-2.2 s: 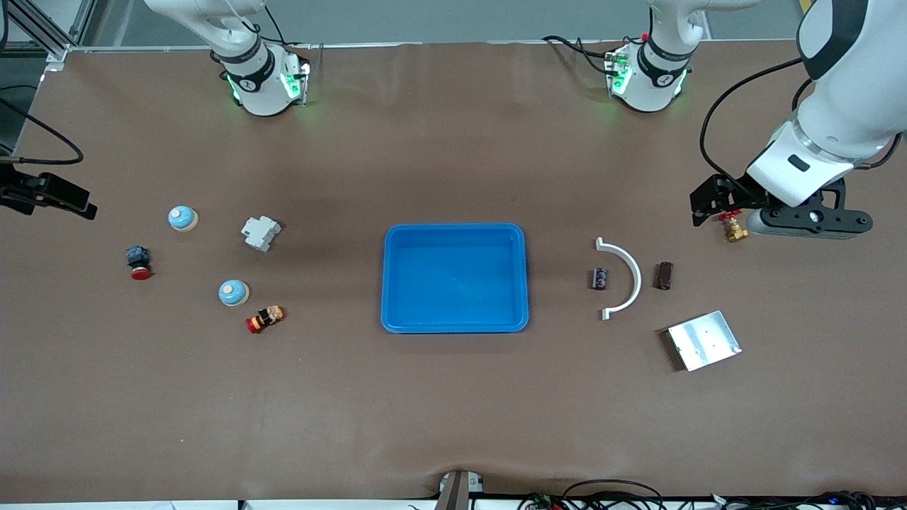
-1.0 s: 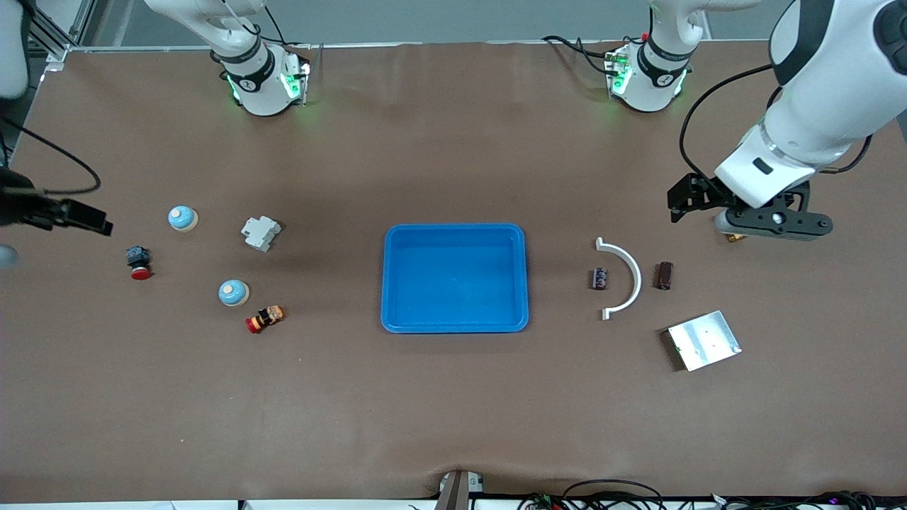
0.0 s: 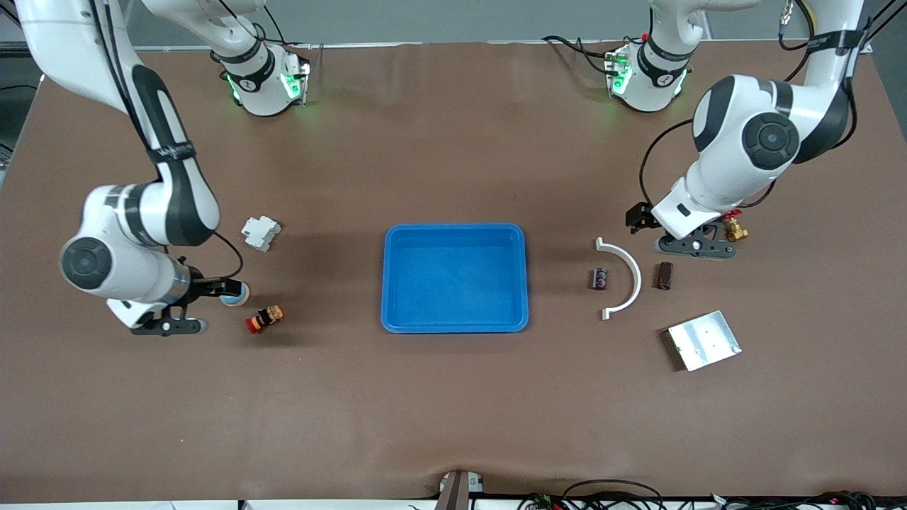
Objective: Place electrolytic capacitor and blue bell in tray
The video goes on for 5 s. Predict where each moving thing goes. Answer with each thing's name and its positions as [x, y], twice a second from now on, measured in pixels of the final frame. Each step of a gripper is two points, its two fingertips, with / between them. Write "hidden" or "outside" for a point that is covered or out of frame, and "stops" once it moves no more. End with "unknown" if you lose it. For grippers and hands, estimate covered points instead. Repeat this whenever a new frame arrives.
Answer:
blue bell: [234, 293] [234, 293] [234, 293] [234, 293] [233, 293] [233, 289] [295, 283] [340, 274] [384, 265] [413, 260] [416, 261]
robot's left gripper: [634, 231]/[677, 235] [608, 250]/[647, 250] [583, 265]/[618, 266] [581, 269]/[617, 271] [581, 274]/[614, 275] [592, 280]/[605, 280] [589, 289]/[602, 286] [571, 286]/[581, 277] stops
robot's right gripper: [195, 293]/[235, 292] [206, 303]/[244, 301] [205, 297]/[242, 296] [211, 295]/[247, 295] [218, 295]/[248, 296] [219, 293]/[244, 292] [278, 288]/[305, 289] [357, 268]/[384, 274] [388, 262]/[414, 267] [400, 258]/[426, 263] [403, 256]/[427, 261]

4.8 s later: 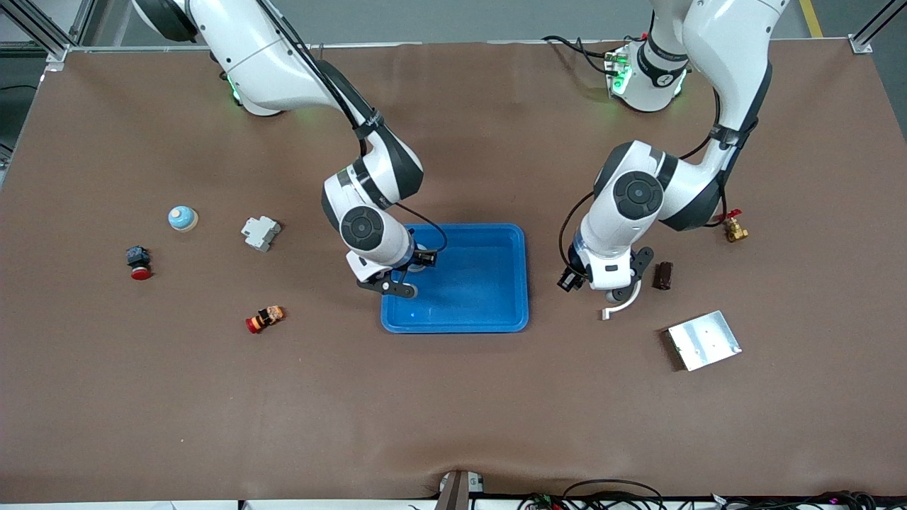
robot's left gripper: [566, 286]/[575, 276] [566, 286]/[575, 276] [564, 284]/[572, 273] [566, 285]/[574, 275] [566, 285]/[574, 275] [566, 285]/[574, 275] [572, 290]/[581, 280] [571, 296]/[579, 287] [564, 291]/[572, 282] [555, 281]/[561, 270] [525, 277]/[527, 264]
robot's right gripper: [403, 257]/[428, 262] [400, 254]/[431, 261] [355, 260]/[391, 271] [220, 262]/[261, 272] [147, 252]/[185, 256] [146, 230]/[180, 232] [162, 225]/[194, 227] [166, 223]/[198, 225] [168, 222]/[200, 224] stops

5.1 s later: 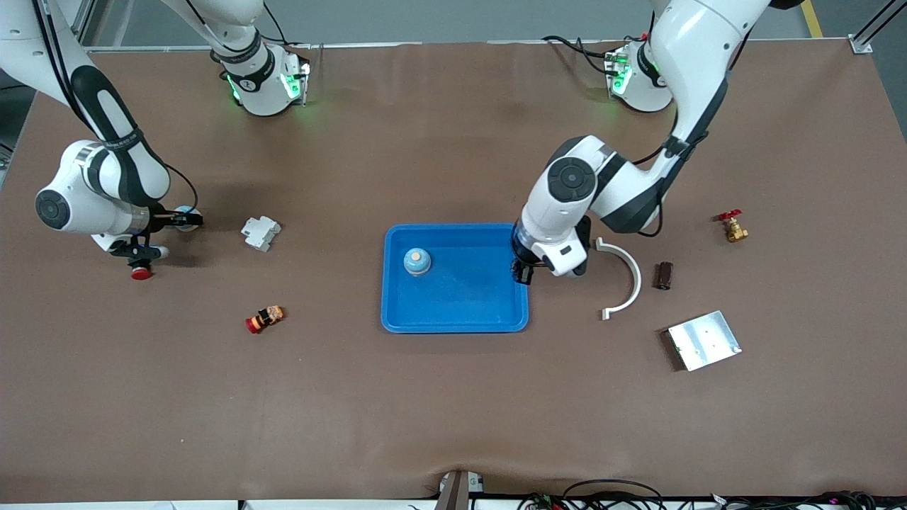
blue bell: [183, 218] [178, 216] [177, 237] [218, 265] [294, 287] [366, 293] [397, 295] [409, 295] stops
robot's left gripper: [515, 276]/[518, 262] [503, 270]/[504, 256] [489, 258]/[490, 246] [490, 261]/[492, 249] [491, 264]/[493, 252] [491, 269]/[493, 249] [491, 285]/[495, 250] [484, 290]/[498, 257] [522, 314]/[558, 295] [562, 326]/[606, 319] [602, 335]/[648, 333]
robot's right gripper: [174, 218]/[199, 220] [170, 215]/[193, 216] [165, 240]/[190, 238] [202, 268]/[229, 267] [283, 295]/[310, 300] [358, 291]/[384, 298] [386, 292]/[410, 300] [400, 290]/[424, 299] [403, 289]/[427, 299] [384, 295]/[418, 310] [288, 294]/[325, 310]

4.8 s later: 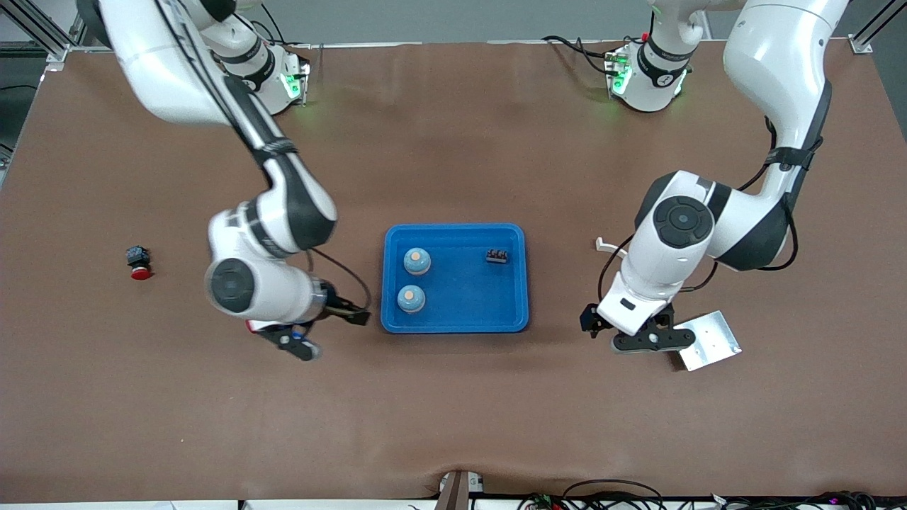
robot's left gripper: [594, 334]/[639, 331] [631, 335]/[679, 335] [648, 322]/[697, 320] [678, 276]/[731, 278] [700, 234]/[755, 237] [738, 232]/[790, 232] [710, 245]/[755, 249] [677, 245]/[716, 249] [662, 260]/[699, 264] [648, 276]/[684, 280] [656, 280]/[676, 283]
robot's right gripper: [331, 296]/[366, 314] [198, 279]/[239, 293] [79, 247]/[123, 258] [38, 212]/[91, 218] [41, 202]/[99, 209] [45, 198]/[101, 205] [47, 201]/[103, 207] [44, 202]/[100, 208] [39, 204]/[96, 208] [35, 204]/[93, 208] [24, 205]/[84, 208]

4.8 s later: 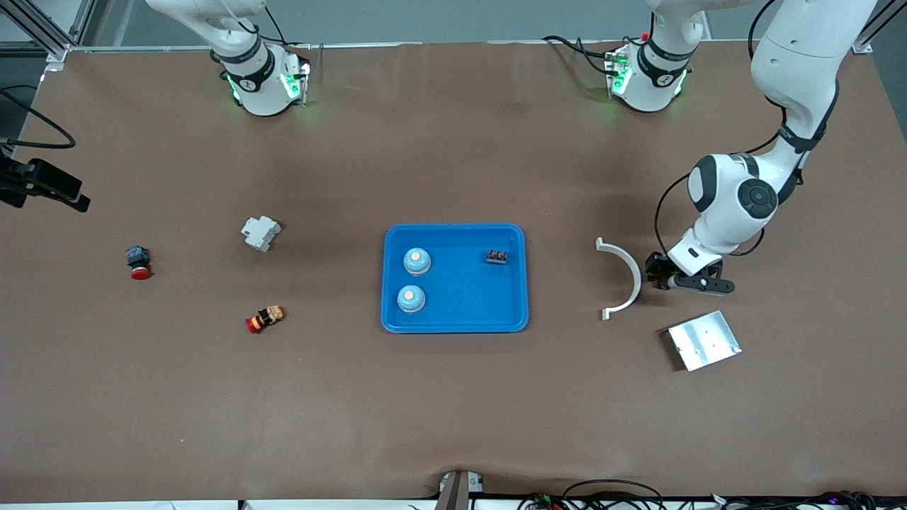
dark brown electrolytic capacitor: [665, 275] [667, 273] hidden hidden hidden hidden hidden hidden hidden hidden [489, 300]
robot's left gripper: [650, 278]/[680, 282] [663, 281]/[676, 283] [681, 275]/[695, 275] [631, 278]/[643, 271] [580, 275]/[587, 263] [538, 287]/[542, 273] [515, 303]/[517, 289] [506, 309]/[507, 295] [503, 314]/[504, 301] [492, 308]/[493, 295] [489, 307]/[490, 294]

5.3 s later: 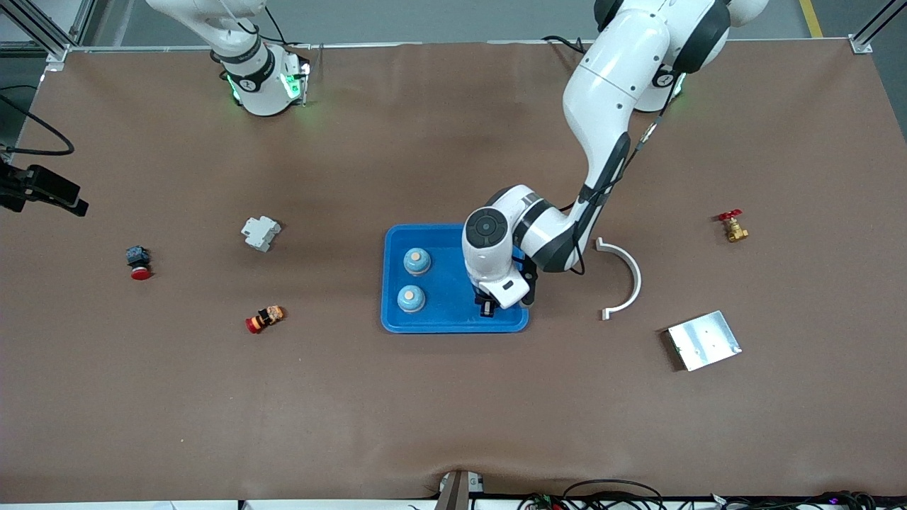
robot's left gripper: [489, 309]/[491, 293] [490, 319]/[495, 284] [499, 319]/[510, 283] [497, 314]/[519, 281] [497, 308]/[534, 288] [520, 316]/[562, 305] [560, 318]/[607, 314] [591, 317]/[641, 316] [617, 315]/[668, 314] [661, 315]/[715, 316] [705, 273]/[762, 273]

